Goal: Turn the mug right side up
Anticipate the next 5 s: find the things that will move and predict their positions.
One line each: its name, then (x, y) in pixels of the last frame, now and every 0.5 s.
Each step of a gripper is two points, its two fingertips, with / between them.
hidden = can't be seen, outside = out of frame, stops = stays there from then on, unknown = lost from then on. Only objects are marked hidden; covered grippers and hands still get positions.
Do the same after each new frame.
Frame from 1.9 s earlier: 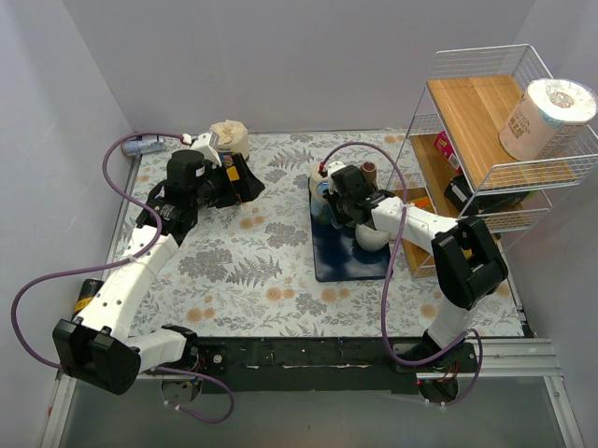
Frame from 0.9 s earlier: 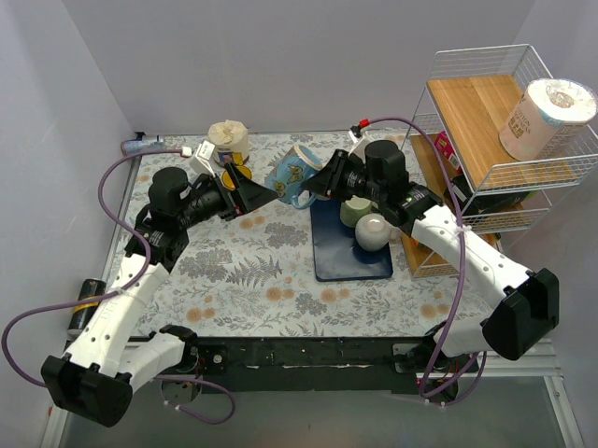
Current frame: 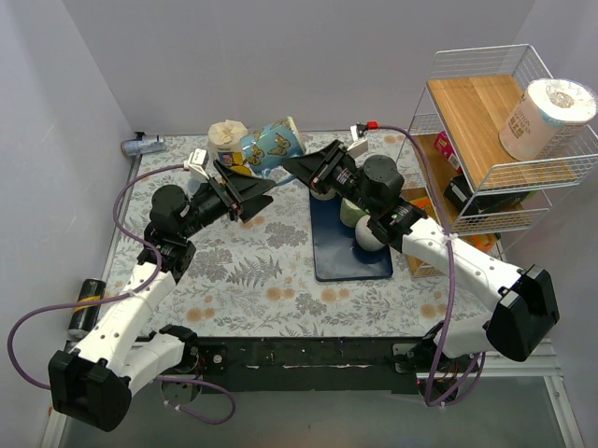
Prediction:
blue butterfly mug: (272, 146) (264, 154) (265, 154) (266, 165) (266, 177) (270, 176) (275, 174) stops
robot's left gripper: (272, 197)/(274, 181) (270, 187)/(271, 180) (272, 185)/(272, 181) (267, 191)/(269, 187) (259, 190)/(264, 188) (267, 184)/(272, 183) (267, 183)/(272, 183) (269, 187)/(275, 187) (264, 183)/(284, 183) (255, 159)/(288, 157) (238, 177)/(271, 174)
robot's right gripper: (283, 161)/(284, 163) (275, 172)/(276, 174) (275, 172)/(276, 175) (283, 191)/(296, 207) (325, 213)/(347, 227) (330, 222)/(355, 233) (329, 225)/(355, 233) (331, 226)/(358, 234) (332, 232)/(361, 239) (336, 229)/(368, 225) (360, 227)/(388, 212)

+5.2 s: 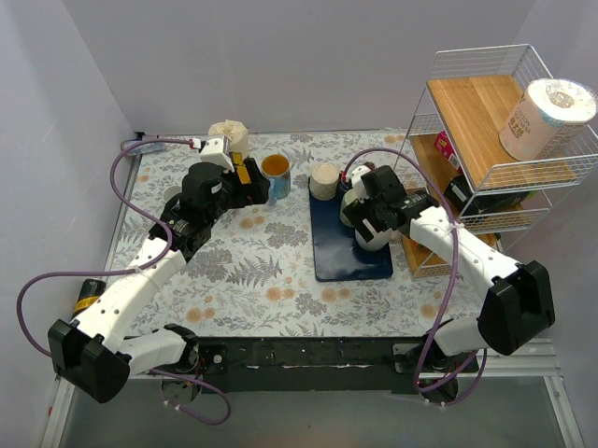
round white speckled mug: (372, 233) (372, 233) (372, 233) (372, 233) (370, 235) (361, 241) (359, 240) (355, 237) (352, 235) (347, 233) (335, 218)
robot's left gripper: (235, 184)/(269, 181) (234, 191)/(268, 187) (232, 194)/(266, 190) (229, 195)/(263, 191) (229, 198)/(262, 193) stops
robot's right gripper: (366, 230)/(391, 210) (383, 238)/(394, 210) (386, 241)/(392, 212) (387, 250)/(392, 223) (386, 248)/(390, 229) (384, 250)/(387, 241) (383, 250)/(386, 239) (377, 247)/(381, 238) (375, 240)/(379, 234) (372, 240)/(373, 238) (355, 236)/(357, 235)

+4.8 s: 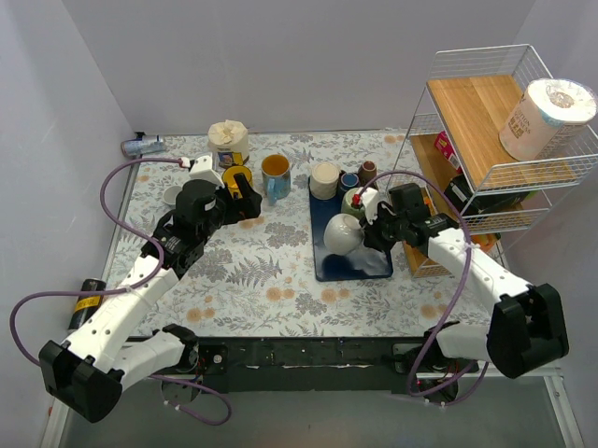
round white speckled mug: (343, 234) (324, 194) (295, 171) (271, 158) (272, 156) (269, 160) (258, 177) (233, 201) hidden hidden hidden
robot's left gripper: (227, 201)/(260, 196) (238, 195)/(267, 194) (271, 195)/(287, 205) (267, 190)/(276, 195) (267, 187)/(271, 190) (270, 187)/(273, 189) (264, 198)/(267, 198) (231, 220)/(236, 218) (200, 237)/(205, 235) (183, 247)/(188, 244) (179, 246)/(184, 243)
robot's right gripper: (366, 242)/(367, 240) (339, 217)/(341, 216) (301, 181)/(303, 181) (276, 188)/(278, 188) (274, 188)/(276, 187) (274, 191)/(275, 191) (287, 198)/(295, 198) (308, 204)/(318, 204) (324, 208)/(339, 208) (330, 212)/(347, 212) (334, 211)/(351, 212)

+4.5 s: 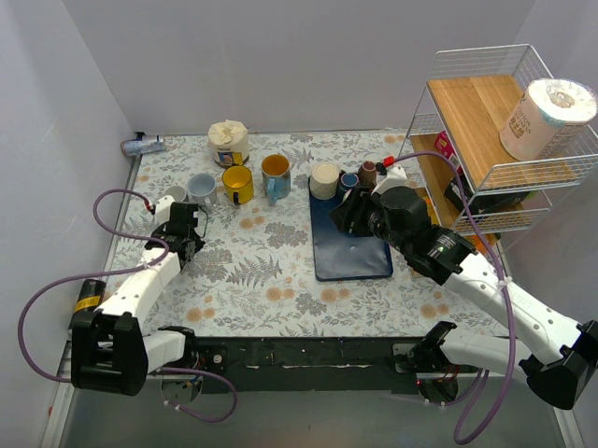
light green mug: hidden hidden hidden hidden (354, 209) (354, 209) (353, 210) (351, 211) (348, 213) (339, 228) (335, 223)
robot's left gripper: (183, 247)/(188, 244) (179, 246)/(184, 243) (173, 244)/(194, 229) (167, 224)/(196, 201) (180, 222)/(208, 202) (182, 221)/(211, 201) (183, 222)/(211, 202) (183, 221)/(211, 202) (183, 221)/(211, 202) (185, 221)/(213, 201) (203, 218)/(228, 200)
robot's right gripper: (330, 212)/(347, 212) (334, 211)/(351, 212) (337, 209)/(356, 210) (340, 211)/(364, 203) (373, 218)/(389, 201) (375, 217)/(384, 198) (369, 218)/(376, 202) (368, 211)/(370, 208) (368, 213)/(369, 210) (355, 233)/(358, 231) (350, 234)/(353, 232)

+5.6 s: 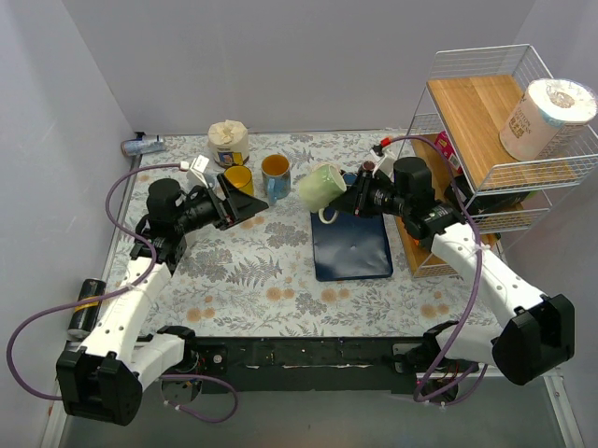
light green mug: (321, 188) (296, 180) (291, 172) (289, 172) (287, 178) (251, 201) (226, 223) (217, 229) (213, 231) hidden hidden
robot's left gripper: (254, 213)/(268, 204) (283, 209)/(292, 207) (288, 201)/(293, 195) (294, 203)/(296, 201) (290, 206)/(292, 204) (252, 219)/(256, 217) (222, 240)/(227, 238) (217, 248)/(222, 246) (211, 243)/(215, 241) (212, 246)/(224, 240) (203, 244)/(230, 232)
robot's right gripper: (331, 203)/(333, 204) (306, 197)/(308, 198) (298, 192)/(300, 193) (294, 194)/(295, 195) (292, 201)/(297, 203) (303, 221)/(325, 227) (322, 221)/(348, 224) (324, 222)/(350, 224) (327, 224)/(353, 226) (329, 222)/(356, 224) (328, 217)/(356, 220)

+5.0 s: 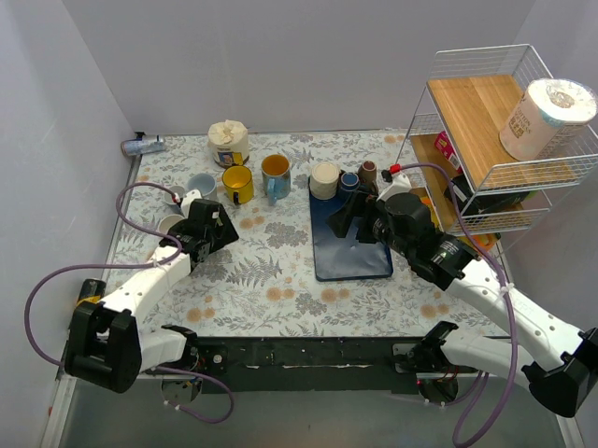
small dark blue mug: (349, 186) (349, 186) hidden hidden hidden hidden (348, 194) (343, 211) (306, 211) (288, 172) (269, 175)
robot's left gripper: (204, 245)/(230, 233) (200, 213)/(231, 197) (209, 209)/(239, 196) (213, 206)/(243, 194) (214, 207)/(245, 196) (213, 206)/(244, 195) (213, 205)/(244, 194) (217, 207)/(246, 197) (233, 205)/(258, 202) (257, 209)/(270, 213) (265, 195)/(272, 197)
robot's right gripper: (328, 218)/(355, 221) (327, 193)/(359, 183) (346, 202)/(363, 178) (349, 197)/(361, 172) (344, 196)/(355, 170) (345, 195)/(353, 175) (347, 200)/(357, 180) (336, 215)/(352, 202) (303, 205)/(319, 205) (290, 156)/(297, 167) (274, 165)/(277, 177)

